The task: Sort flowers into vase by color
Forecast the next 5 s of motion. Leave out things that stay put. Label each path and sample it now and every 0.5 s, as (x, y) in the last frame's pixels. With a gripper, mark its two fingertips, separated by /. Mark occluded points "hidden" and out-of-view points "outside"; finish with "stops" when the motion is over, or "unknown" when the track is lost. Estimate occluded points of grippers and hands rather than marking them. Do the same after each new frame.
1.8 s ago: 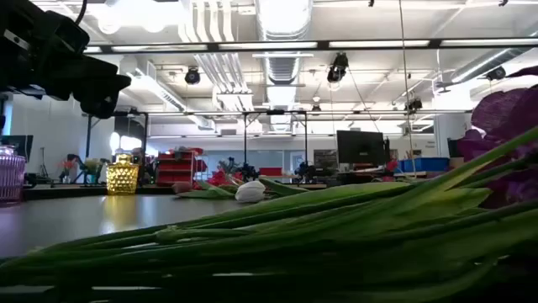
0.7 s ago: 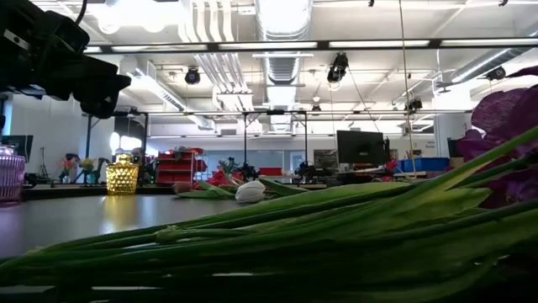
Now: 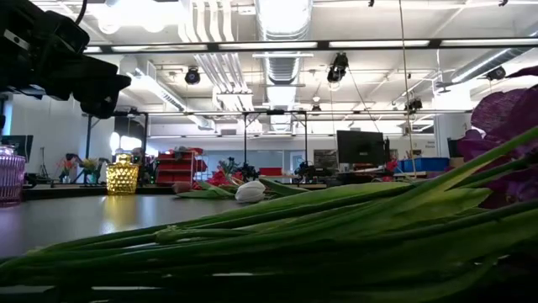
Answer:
white tulip: (290, 193) (290, 193) (290, 193) (290, 193) (290, 193) (290, 193) (288, 191) (279, 110) (265, 42) (267, 47) (266, 47)
left gripper: (130, 81)/(119, 69) (130, 81)/(119, 69) (130, 81)/(119, 69) (130, 81)/(119, 69) (130, 64)/(118, 51) (130, 36)/(116, 20) (136, 25)/(121, 7) (152, 27)/(136, 8) (202, 34)/(184, 10) (235, 8)/(214, 0) (241, 21)/(235, 13)
right gripper: outside outside outside (356, 160)/(350, 151) (351, 172)/(343, 166) (342, 191)/(332, 191) (327, 196)/(319, 196) (284, 108)/(279, 105) (240, 20)/(236, 13) (239, 21)/(235, 13) (244, 24)/(235, 10)

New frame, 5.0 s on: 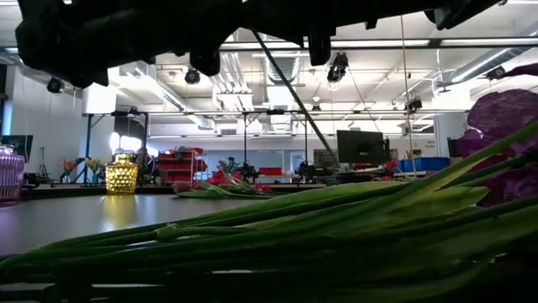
white tulip: (266, 47) (223, 44) (137, 19) (134, 39) (132, 57) (131, 66) (131, 76) (122, 94) (114, 104) stops
left gripper: (241, 21)/(235, 13) (226, 29)/(223, 20) (145, 29)/(140, 29) (139, 50)/(135, 50) (135, 67)/(131, 67) (135, 73)/(131, 73) (135, 79)/(131, 79) (131, 85)/(117, 82) (126, 60)/(104, 61) (98, 43)/(80, 42) (54, 42)/(44, 33)
right gripper: (244, 24)/(235, 10) (247, 5)/(245, 0) (256, 8)/(255, 0) (255, 9)/(254, 0) (255, 10)/(253, 1) (256, 14)/(255, 6) (257, 19)/(256, 11) (258, 26)/(257, 19) (259, 30)/(253, 10) (261, 36)/(252, 7) (264, 46)/(254, 17)

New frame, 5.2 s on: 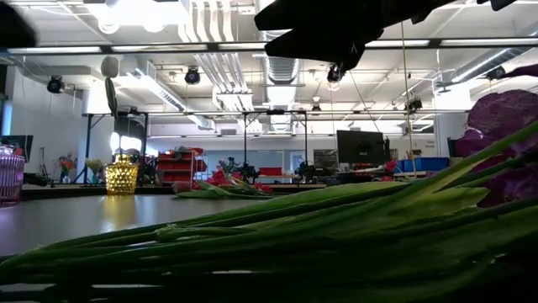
white tulip: hidden hidden hidden hidden hidden (282, 162) (293, 144) (256, 101) (267, 67) (245, 72) (245, 72)
purple flower bunch: (335, 222) (335, 222) (335, 222) (345, 223) (345, 223) (346, 229) (346, 227) (319, 212) (248, 202) stops
left gripper: (37, 42)/(29, 29) outside outside outside (168, 74)/(161, 74) (214, 88)/(208, 79) (227, 82)/(220, 74) (182, 35)/(171, 17) outside outside outside
right gripper: (265, 50)/(255, 21) (266, 53)/(256, 26) (268, 58)/(258, 32) (266, 56)/(257, 29) (240, 77)/(228, 33) (227, 94)/(217, 52) (214, 69)/(195, 49) (206, 52)/(200, 42) (250, 0)/(246, 0) outside outside

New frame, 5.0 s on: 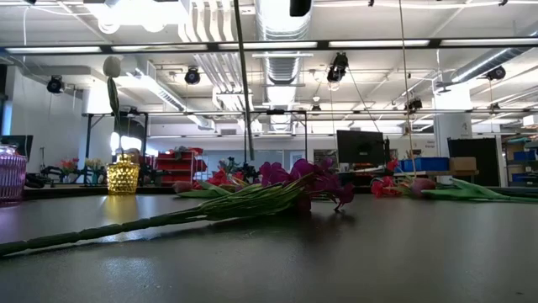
white tulip: (245, 72) (219, 49) (151, 49) (146, 68) (154, 87) (150, 96) (149, 88) (146, 96) (140, 99) (140, 104) (140, 106)
left gripper: outside outside (155, 11)/(150, 10) (161, 39)/(157, 39) (166, 68)/(162, 68) (159, 84)/(154, 84) (156, 71)/(152, 71) (155, 80)/(148, 80) (155, 81)/(141, 81) (156, 82)/(137, 82) (158, 45)/(144, 53)
right gripper: outside outside outside outside (245, 1)/(244, 0) (245, 4)/(244, 0) (247, 7)/(245, 0) (253, 17)/(251, 9) (258, 29)/(256, 23) (263, 45)/(257, 22) (273, 96)/(259, 79)

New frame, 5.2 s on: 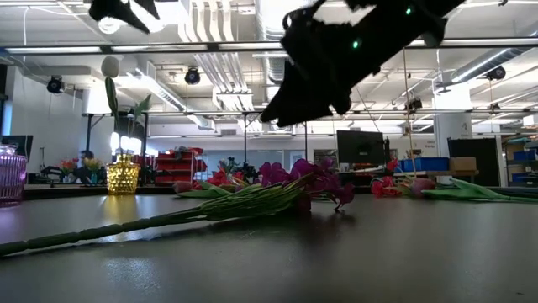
purple flower bunch: (248, 202) (248, 202) (248, 202) (248, 202) (212, 200) (168, 196) (150, 195) stops
purple ribbed glass vase: (3, 177) (3, 177) (3, 177) (3, 177) (3, 177) (3, 177) (3, 177) (3, 177) (3, 177) (16, 176) (44, 174)
left gripper: (159, 19)/(150, 34) outside (171, 17)/(171, 51) (244, 151)/(222, 157) (194, 155)/(173, 157) (112, 126)/(97, 131) (46, 131)/(32, 136) (11, 142)/(0, 145) (5, 146)/(0, 147) (18, 149)/(11, 149) (45, 148)/(33, 149)
right gripper: (278, 125)/(261, 119) (283, 123)/(275, 105) (316, 79)/(307, 61) (350, 80)/(341, 69) (357, 80)/(348, 70) (360, 79)/(351, 68) (363, 84)/(354, 74) (368, 101)/(360, 94) stops

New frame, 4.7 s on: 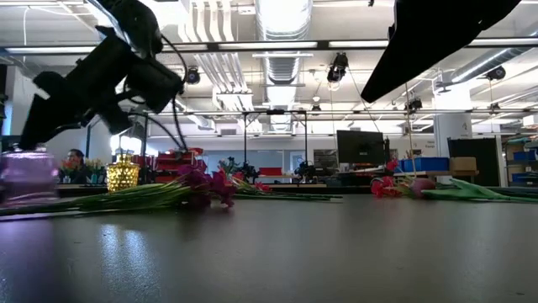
purple flower bunch: (150, 195) (150, 195) (150, 195) (150, 195) (150, 195) (146, 153) (141, 99) (136, 46) (109, 30) (100, 46) (98, 49)
purple ribbed glass vase: (29, 175) (54, 173) (50, 176) (50, 176) (51, 177) (51, 177) (51, 177) (51, 177) (51, 177) (51, 177) (41, 177)
left gripper: (33, 149)/(21, 149) (53, 148)/(41, 149) (54, 151)/(44, 152) (98, 165)/(89, 165) (142, 179)/(134, 178) (152, 138)/(145, 136) (154, 84)/(147, 80) (155, 29)/(149, 25) (127, 6)/(122, 4) (115, 33)/(110, 29) (113, 39)/(108, 33)

